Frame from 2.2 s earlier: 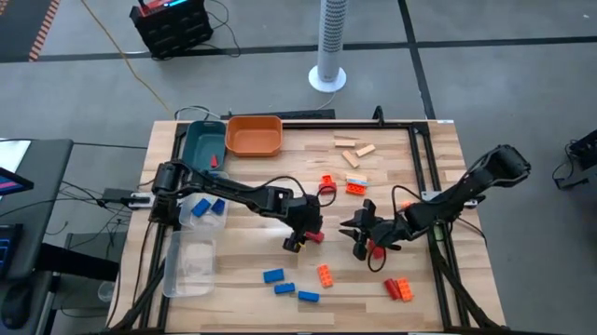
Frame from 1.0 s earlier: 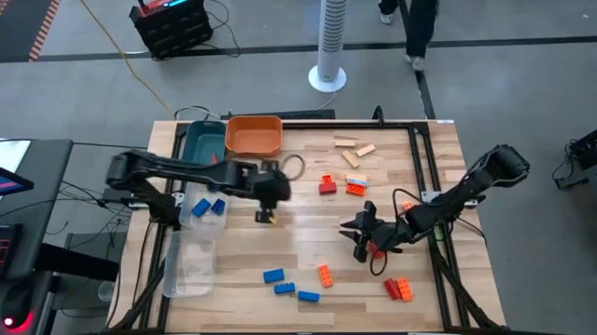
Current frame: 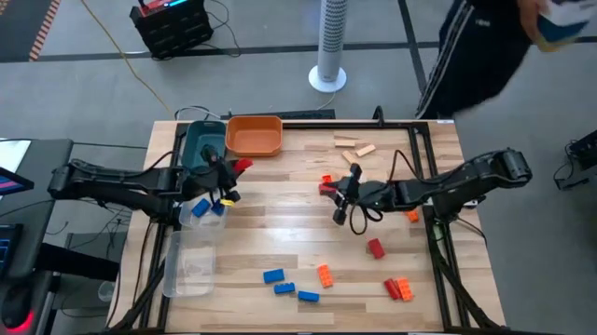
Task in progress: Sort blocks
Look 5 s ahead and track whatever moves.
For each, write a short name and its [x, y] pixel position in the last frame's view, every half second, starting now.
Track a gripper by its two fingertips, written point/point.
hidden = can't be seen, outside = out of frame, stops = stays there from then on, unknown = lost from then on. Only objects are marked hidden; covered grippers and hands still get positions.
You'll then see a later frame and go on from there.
red block: [242, 167] [246, 146] [239, 144] [232, 144] [226, 144] [225, 142] [224, 140] [222, 141] [219, 145] [217, 147] [214, 148]
robot's left gripper: [241, 161]/[244, 168] [245, 143]/[249, 149] [237, 141]/[241, 147] [228, 142]/[233, 147] [225, 143]/[231, 148] [227, 132]/[233, 138] [227, 136]/[234, 141] [212, 153]/[219, 154] [210, 143]/[221, 146] [224, 126]/[235, 134] [251, 154]/[258, 166]
robot's right gripper: [321, 190]/[323, 184] [318, 173]/[320, 167] [317, 159]/[319, 153] [311, 153]/[313, 147] [309, 172]/[311, 166] [318, 134]/[320, 128] [321, 126]/[324, 122] [318, 123]/[321, 119] [321, 129]/[324, 124] [323, 153]/[324, 147] [332, 204]/[333, 198]

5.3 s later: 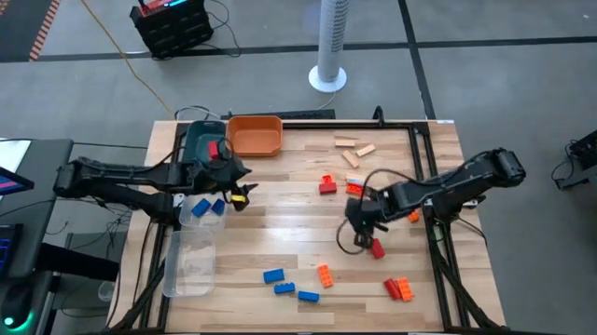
red block: [376, 248] [376, 248] [376, 248] [376, 248] [361, 222] [345, 195] [300, 194] [265, 199] [258, 192] [238, 157] hidden
robot's left gripper: [252, 171]/[258, 184] [253, 170]/[258, 183] [251, 178]/[255, 191] [246, 180]/[250, 193] [245, 180]/[249, 193] [269, 187]/[270, 202] [276, 196]/[273, 212] [276, 194]/[274, 210] [276, 197]/[275, 205] [243, 153]/[247, 158] [207, 143]/[212, 147]
robot's right gripper: [355, 229]/[358, 218] [371, 238]/[383, 226] [367, 246]/[380, 236] [366, 249]/[379, 239] [369, 246]/[375, 241] [337, 197]/[343, 192] [293, 200]/[295, 191] [259, 203]/[261, 193] [255, 203]/[258, 189] [298, 210]/[303, 194] [309, 234]/[314, 219]

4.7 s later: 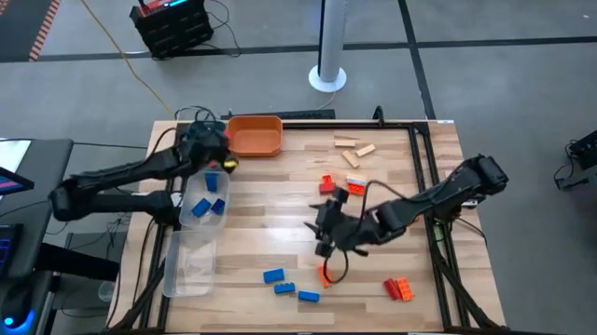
red block: [225, 136] hidden hidden hidden [201, 149] stops
wooden block: [351, 158] [351, 158] [351, 158] [351, 158] [351, 158] [351, 158] [351, 158] [350, 159] [324, 176] [296, 198] [287, 205]
robot's left gripper: [225, 138]/[230, 142] [202, 142]/[213, 151] [214, 140]/[228, 152] [237, 157]/[245, 173] [244, 168]/[250, 186] [245, 168]/[251, 186] [244, 168]/[251, 186] [248, 172]/[252, 191] [263, 181]/[260, 202] [283, 187]/[278, 207] [286, 201]/[281, 213]
robot's right gripper: [304, 223]/[310, 208] [314, 234]/[320, 218] [361, 214]/[371, 203] [361, 198]/[369, 188] [353, 185]/[360, 174] [349, 164]/[358, 155] [351, 167]/[359, 159] [352, 167]/[354, 165] [325, 183]/[327, 180] [301, 211]/[301, 207] [292, 210]/[292, 207]

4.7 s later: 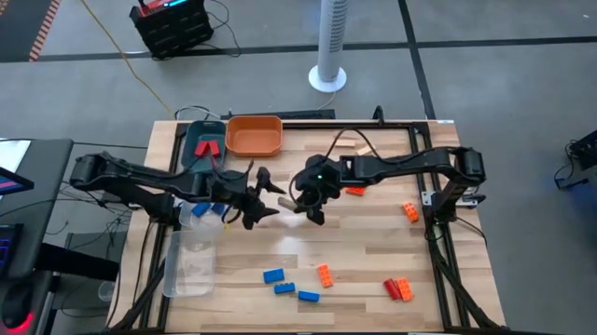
wooden block: [288, 205] [285, 205] [275, 214] [232, 239] [205, 253] stops
robot's left gripper: [286, 194]/[280, 211] [287, 202]/[284, 210] [280, 209]/[279, 212] [226, 244]/[226, 247] [191, 247]/[191, 249] [193, 253]/[194, 267] [226, 217]/[225, 232] [230, 180]/[233, 194] stops
robot's right gripper: [294, 212]/[294, 208] [291, 210]/[291, 207] [294, 215]/[295, 207] [298, 208]/[299, 197] [303, 200]/[305, 190] [329, 196]/[333, 184] [355, 156]/[360, 145] [346, 143]/[350, 132] [338, 148]/[342, 139] [341, 149]/[344, 140] [344, 150]/[346, 146]

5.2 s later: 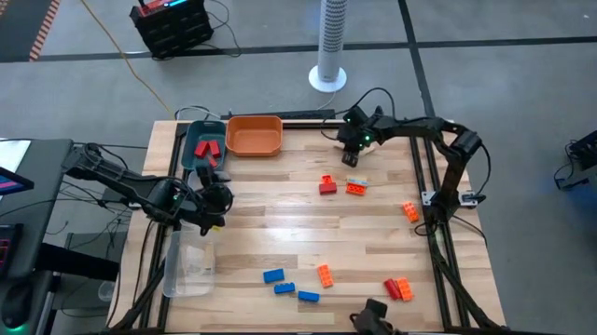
wooden block: [344, 144] [322, 159] [304, 178] [292, 184] [279, 191] [250, 216] [221, 241] [201, 257] [198, 264] stops
robot's left gripper: [232, 181]/[235, 195] [243, 182]/[244, 197] [266, 176]/[266, 189] [285, 179]/[282, 189] [289, 181]/[288, 184] [280, 189]/[279, 191] [229, 244]/[227, 248] [187, 248]/[188, 253] [191, 257]/[192, 264] [203, 258]/[202, 266] [208, 247]/[207, 255]
robot's right gripper: [343, 151]/[344, 149] [324, 160]/[324, 157] [305, 183]/[306, 179] [293, 192]/[293, 188] [287, 190]/[288, 186] [304, 190]/[305, 178] [318, 181]/[321, 169] [330, 199]/[333, 187] [310, 270]/[309, 255] [307, 306]/[307, 290] [310, 308]/[312, 292]

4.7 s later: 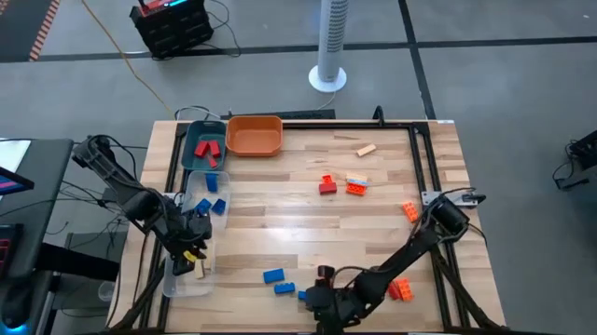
blue block: [309, 297] [309, 297] [309, 294] [310, 291] [311, 270] [308, 231] [297, 206] [288, 198] [282, 204] [274, 204] [270, 207]
robot's left gripper: [207, 250]/[206, 258] [208, 246]/[207, 255] [208, 246]/[207, 255] [206, 245]/[205, 254] [218, 227]/[217, 236] [230, 191]/[232, 200] [238, 184]/[240, 193] [243, 191]/[245, 202] [260, 195]/[260, 206] [265, 195]/[265, 206] [272, 203]/[271, 213]
robot's right gripper: [307, 309]/[308, 294] [313, 304]/[314, 289] [315, 304]/[316, 291] [309, 300]/[309, 291] [315, 273]/[316, 266] [312, 228]/[312, 222] [299, 205]/[299, 199] [291, 200]/[291, 194] [283, 207]/[283, 201] [275, 206]/[275, 200] [271, 211]/[271, 204]

